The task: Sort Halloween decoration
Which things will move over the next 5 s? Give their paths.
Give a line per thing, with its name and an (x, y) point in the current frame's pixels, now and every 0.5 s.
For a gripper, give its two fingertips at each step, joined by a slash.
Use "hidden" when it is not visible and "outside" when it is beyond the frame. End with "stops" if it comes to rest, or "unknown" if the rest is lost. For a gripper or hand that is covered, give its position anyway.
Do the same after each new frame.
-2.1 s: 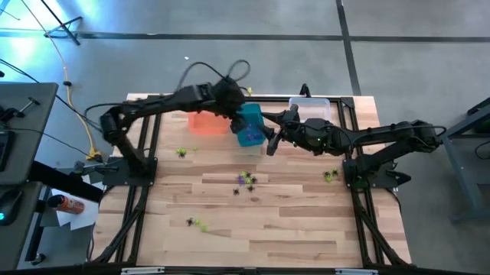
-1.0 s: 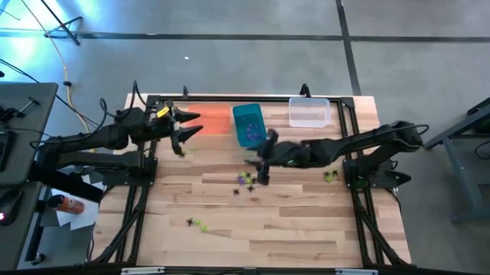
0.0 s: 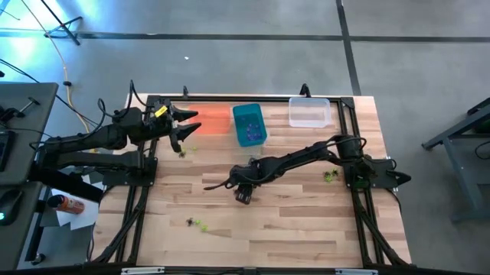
purple toy spider: hidden hidden hidden hidden hidden hidden (268, 148) (268, 150) (267, 147) (265, 137) (249, 126)
robot's left gripper: (199, 114)/(201, 123) (201, 116)/(204, 126) (202, 117)/(204, 126) (202, 118)/(204, 127) (202, 118)/(204, 127) (202, 118)/(204, 127) (202, 118)/(206, 128) (206, 120)/(209, 130) stops
robot's right gripper: (241, 188)/(244, 180) (239, 185)/(241, 176) (240, 185)/(242, 176) (241, 186)/(242, 178) (237, 180)/(237, 180) (246, 167)/(246, 167) (267, 150)/(267, 150) (268, 150)/(268, 150) (268, 149)/(268, 149) (264, 135)/(264, 135) (251, 117)/(251, 117)

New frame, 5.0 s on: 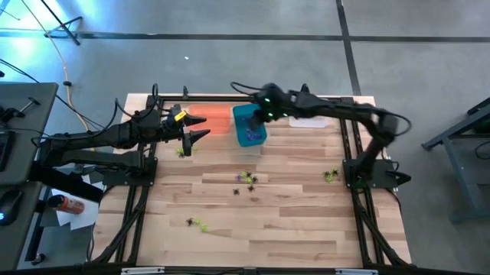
robot's left gripper: (207, 120)/(210, 130) (207, 120)/(210, 130) (206, 123)/(209, 132) (206, 123)/(209, 132) (206, 123)/(209, 132) (206, 123)/(209, 132) (206, 123)/(209, 132) (207, 125)/(210, 135) (211, 132)/(213, 143) (231, 165)/(226, 175) (239, 175)/(234, 184)
robot's right gripper: (251, 117)/(251, 117) (243, 125)/(243, 125) (244, 129)/(244, 129) (244, 129)/(247, 128) (240, 131)/(247, 128) (242, 122)/(248, 117) (259, 129)/(265, 122) (262, 153)/(263, 143) stops

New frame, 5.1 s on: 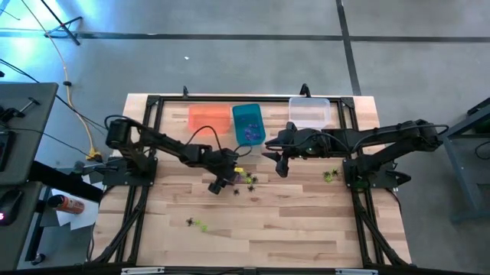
purple toy spider: (239, 178) (240, 175) (241, 173) (242, 173) hidden hidden hidden hidden hidden hidden (234, 112)
green toy spider: (243, 174) (246, 173) (247, 173) (247, 173) (247, 173) (247, 173) (247, 173) (245, 168) (241, 163) stops
robot's left gripper: (239, 175)/(234, 184) (240, 170)/(237, 177) (240, 172)/(239, 173) (239, 171)/(239, 171) (243, 168)/(242, 171) (244, 168)/(241, 176) (243, 171)/(241, 178) (236, 169)/(236, 169) (239, 172)/(239, 172) (234, 141)/(234, 141) (232, 113)/(232, 113)
robot's right gripper: (263, 154)/(265, 144) (263, 154)/(265, 145) (263, 154)/(265, 144) (263, 154)/(266, 145) (263, 154)/(266, 145) (263, 155)/(266, 147) (260, 157)/(263, 148) (260, 158)/(263, 149) (257, 165)/(260, 156) (258, 149)/(262, 139) (258, 119)/(263, 111)

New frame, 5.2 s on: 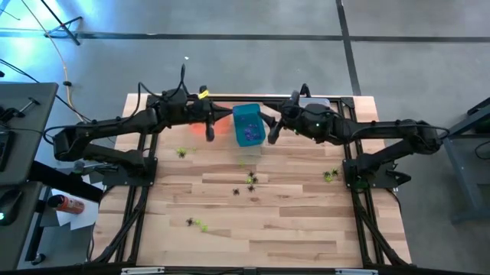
purple toy spider: (234, 112) hidden hidden hidden hidden hidden (243, 126) stops
robot's left gripper: (232, 111)/(232, 111) (247, 110)/(247, 110) (252, 120)/(252, 120) (243, 123)/(243, 123) (241, 125)/(241, 125) (242, 124)/(242, 124) (242, 120)/(243, 125) (242, 103)/(244, 110) (233, 116)/(235, 121) (219, 123)/(221, 128) (218, 113)/(220, 119)
robot's right gripper: (257, 112)/(263, 103) (259, 105)/(264, 95) (265, 106)/(270, 96) (266, 111)/(272, 103) (266, 111)/(272, 103) (266, 111)/(272, 104) (267, 111)/(272, 104) (267, 111)/(272, 103) (268, 118)/(272, 110) (263, 133)/(266, 124) (257, 161)/(258, 152)

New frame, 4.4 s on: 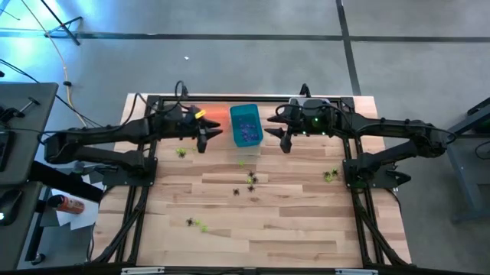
robot's left gripper: (220, 125)/(222, 130) (218, 113)/(220, 119) (218, 113)/(220, 119) (218, 114)/(220, 120) (217, 117)/(219, 123) stops
robot's right gripper: (265, 130)/(268, 121) (259, 157)/(260, 148) (254, 181)/(254, 172) (251, 175)/(254, 167) (251, 177)/(255, 170) (253, 173)/(254, 172) (256, 161)/(256, 161) (292, 135)/(292, 135) (305, 109)/(305, 109) (303, 111)/(303, 111) (298, 113)/(298, 113)

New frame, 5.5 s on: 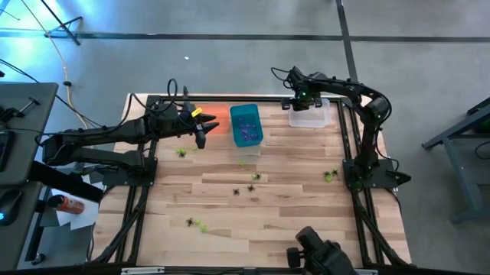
robot's left gripper: (216, 118)/(219, 123) (216, 118)/(219, 123) (216, 118)/(218, 123) (216, 118)/(219, 123) (222, 121)/(223, 127) (225, 145)/(225, 152) (237, 177)/(233, 182) (240, 191)/(234, 194) (240, 192)/(235, 195) (234, 189)/(234, 189) (238, 161)/(238, 161)
robot's right gripper: (296, 112)/(296, 112) (293, 112)/(299, 111) (295, 99)/(302, 97) (274, 135)/(276, 128) (253, 134)/(254, 127) (258, 133)/(259, 127) (271, 128)/(272, 121) (273, 128)/(275, 121) stops

